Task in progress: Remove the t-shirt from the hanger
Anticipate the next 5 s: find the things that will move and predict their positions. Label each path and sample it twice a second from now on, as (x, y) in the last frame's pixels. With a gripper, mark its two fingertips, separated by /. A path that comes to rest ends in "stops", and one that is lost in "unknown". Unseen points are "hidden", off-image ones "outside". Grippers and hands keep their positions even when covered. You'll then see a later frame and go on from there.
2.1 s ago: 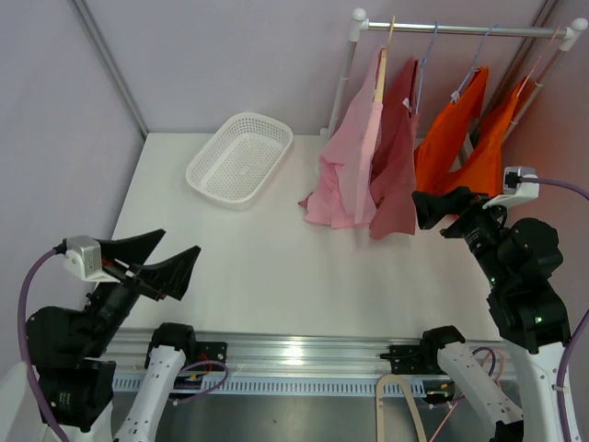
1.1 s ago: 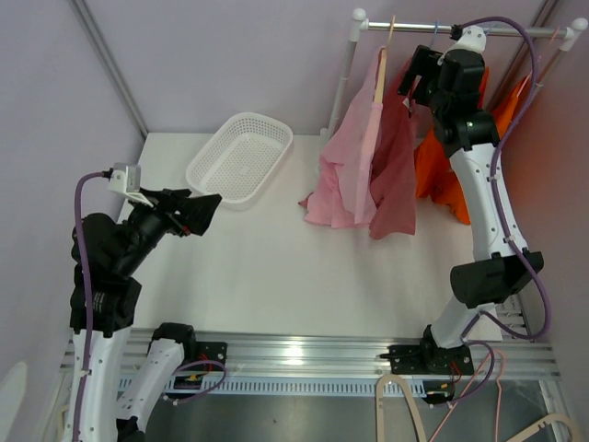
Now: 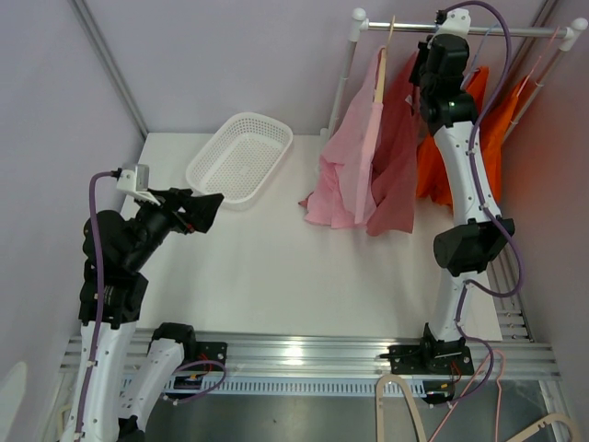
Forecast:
dusty red t-shirt: (393, 160) (398, 162) (405, 170) (393, 203) (396, 217) (397, 216) (397, 227) (386, 236) (361, 220) (275, 201) (196, 160)
orange t-shirt: (442, 146) (445, 147) (447, 151) (441, 154) (439, 152) (440, 152) (441, 153) (439, 154) (434, 155) stops
light pink t-shirt: (350, 157) (350, 158) (351, 161) (352, 155) (352, 145) (351, 148) (352, 150) (355, 147) (358, 139) (361, 131) (363, 131)
blue wire hanger: (423, 71) (430, 77) (439, 99) (429, 142) (426, 149) (426, 153) (427, 166) (431, 190) (432, 192) (420, 134) (418, 103)
beige wooden hanger: (381, 78) (381, 78) (382, 78) (373, 75) (368, 70) (368, 71) (368, 71) (368, 71) stops
robot's left gripper: (192, 189)/(221, 193) (197, 190)/(225, 194) (234, 200)/(256, 223) (322, 232)/(339, 269) (386, 249)/(401, 291) (415, 251)/(415, 251) (417, 312)/(417, 312) (385, 268)/(385, 268) (356, 212)/(356, 212) (206, 74)/(206, 74) (225, 0)/(225, 0)
robot's right gripper: (424, 63)/(424, 63) (432, 61)/(432, 61) (443, 87)/(443, 87) (423, 134)/(423, 134) (418, 144)/(418, 144) (418, 140)/(418, 140) (413, 139)/(413, 139) (421, 156)/(421, 156) (441, 159)/(441, 159) (427, 93)/(427, 93) (439, 59)/(439, 59)

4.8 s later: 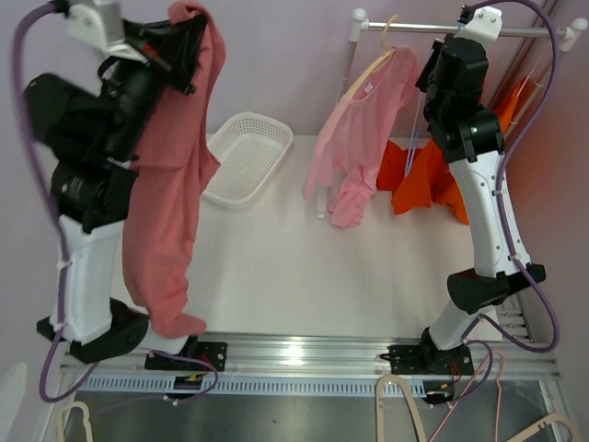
dusty red t-shirt: (168, 184) (251, 111) (246, 112) (250, 139) (254, 146) stops
blue wire hanger: (419, 109) (415, 93) (414, 90) (416, 92) (421, 91) (419, 88) stops
blue wire hanger: (469, 74) (469, 74) (469, 74) (469, 74) (469, 74) (469, 74) (474, 73) (481, 63) (477, 68) (478, 76) (479, 84)
robot's left gripper: (204, 13)/(204, 13) (195, 1)/(195, 1) (207, 54)/(207, 54) (226, 98)/(226, 98) (237, 147)/(257, 137) (220, 135)/(246, 121) (251, 92)/(282, 86) (274, 93)/(300, 113) (347, 129)/(372, 167) (394, 178)/(413, 214) (433, 191)/(443, 212)
robot's right gripper: (438, 63)/(438, 63) (427, 56)/(427, 56) (419, 61)/(419, 61) (398, 69)/(428, 80) (437, 64)/(471, 79) (459, 69)/(491, 86) (473, 80)/(473, 80) (479, 68)/(479, 68) (467, 87)/(467, 87) (464, 94)/(464, 94) (470, 94)/(470, 94)

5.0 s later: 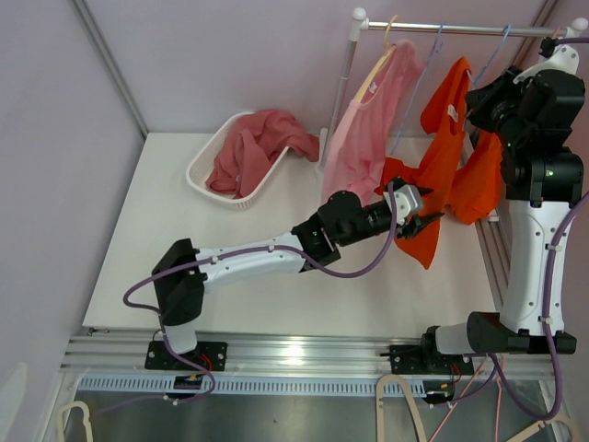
orange t-shirt: (433, 168) (422, 193) (409, 217) (388, 247) (338, 222) (272, 158) (235, 131) (231, 148) (247, 183) stops
blue wire hanger: (479, 85) (476, 114) (474, 133) (472, 111) (458, 95) (448, 88) (441, 89) stops
robot's left gripper: (433, 191)/(443, 212) (435, 269)/(435, 269) (408, 266)/(408, 266) (377, 249)/(377, 249) (310, 155)/(310, 155) (258, 17)/(258, 17) (198, 0)/(198, 0) (189, 30)/(189, 30) (251, 140)/(251, 140) (239, 175)/(260, 162) (229, 121)/(254, 110)
robot's right gripper: (470, 95)/(470, 95) (471, 101)/(471, 101) (470, 116)/(470, 116) (483, 100)/(483, 100) (458, 64)/(458, 64) (450, 67)/(450, 67) (443, 81)/(443, 81) (443, 83)/(443, 83) (436, 86)/(463, 99) (504, 75)/(537, 96) (513, 80)/(540, 99)

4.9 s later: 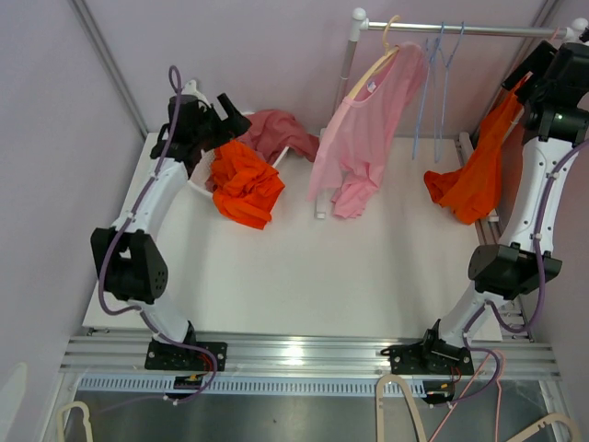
orange t-shirt: (480, 162) (480, 162) (480, 162) (480, 162) (478, 161) (465, 142) (452, 166) (454, 179) (452, 177) (446, 172) (449, 209)
pink wire hanger: (528, 81) (528, 81) (528, 81) (527, 81) (522, 76) (504, 69) (488, 102) (489, 105) (485, 103) (480, 103) (475, 113)
robot's left gripper: (226, 136)/(250, 123) (254, 112)/(281, 109) (260, 105)/(287, 105) (261, 104)/(289, 106) (265, 104)/(292, 109) (281, 118)/(305, 130) (341, 145)/(360, 173) (397, 205)/(419, 238) (419, 196)/(447, 230) (448, 219)/(449, 220) (459, 277)/(459, 277)
robot's right gripper: (517, 78)/(546, 98) (520, 85)/(534, 94) (522, 82)/(529, 87) (518, 80)/(530, 88) (516, 83)/(516, 83) (499, 53)/(499, 53) (481, 107)/(481, 107) (490, 106)/(490, 106) (483, 108)/(483, 108) (471, 108)/(471, 108) (473, 106)/(473, 106)

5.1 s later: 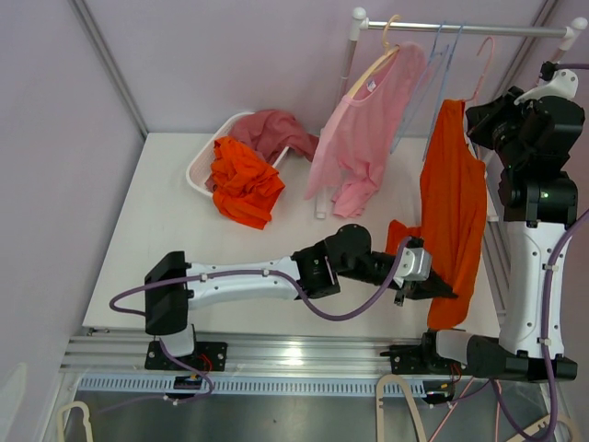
orange t-shirt: (450, 219) (433, 230) (414, 235) (405, 246) (320, 200) (246, 127) (248, 157) (247, 166) stops
pink wire hanger: (474, 115) (477, 138) (471, 149) (486, 114) (484, 79) (477, 72) (454, 87) (449, 90) (446, 90) (443, 90) (439, 89)
robot's left gripper: (458, 297)/(458, 297) (435, 335)/(435, 335) (425, 216)/(425, 216) (397, 261)/(397, 261) (307, 69)/(307, 69) (256, 0)/(256, 0) (245, 83)/(245, 83) (223, 123)/(223, 123) (211, 161)/(221, 154) (189, 145)/(215, 125) (245, 152)/(271, 142)
robot's right gripper: (472, 110)/(472, 110) (470, 121)/(470, 121) (473, 134)/(473, 134) (493, 100)/(493, 100) (486, 64)/(486, 64) (480, 54)/(480, 54) (454, 78)/(454, 78) (450, 78)/(451, 79) (445, 71)/(474, 81) (421, 69)/(450, 76) (401, 84)/(430, 91)

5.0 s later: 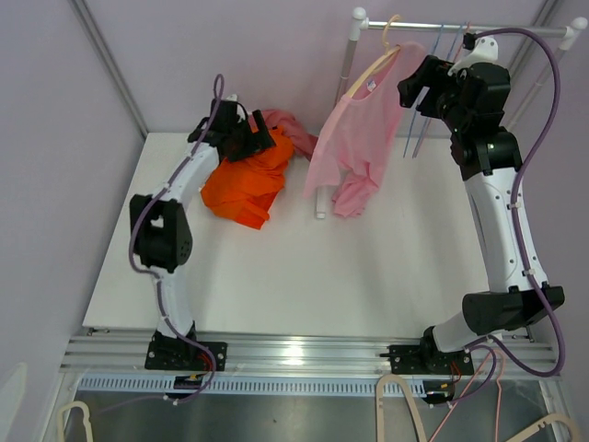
dusty red t-shirt: (256, 149) (251, 152) (239, 157) stops
orange t-shirt: (246, 183) (226, 191) (211, 201) stops
orange t-shirt: (247, 169) (224, 179) (210, 186) stops
light pink t-shirt: (364, 131) (364, 131) (364, 131) (370, 132) (383, 133) (377, 138) (367, 158) (373, 183) (370, 189) (370, 230) (356, 228)
beige wooden hanger: (374, 72) (374, 72) (374, 72) (378, 71) (390, 70) (388, 77) (390, 107) (404, 150) (398, 159) (392, 166) (398, 189)
white perforated basket: (239, 159) (223, 164) (208, 168) stops
robot's left gripper: (248, 156)/(273, 145) (209, 185)/(225, 163) (213, 144)/(237, 121) (214, 129)/(243, 110) (221, 130)/(251, 112) (253, 139)/(285, 133) (292, 163)/(325, 178) (344, 251)/(366, 287) (381, 238)/(381, 238) (360, 288)/(360, 288) (329, 202)/(329, 202)
robot's right gripper: (401, 84)/(430, 91) (400, 86)/(428, 92) (356, 73)/(383, 76) (363, 75)/(382, 80) (388, 78)/(392, 79) (384, 69)/(388, 69) (384, 120)/(387, 120) (400, 148)/(403, 149) (394, 154)/(397, 156) (384, 139)/(388, 139) (385, 179)/(389, 179)

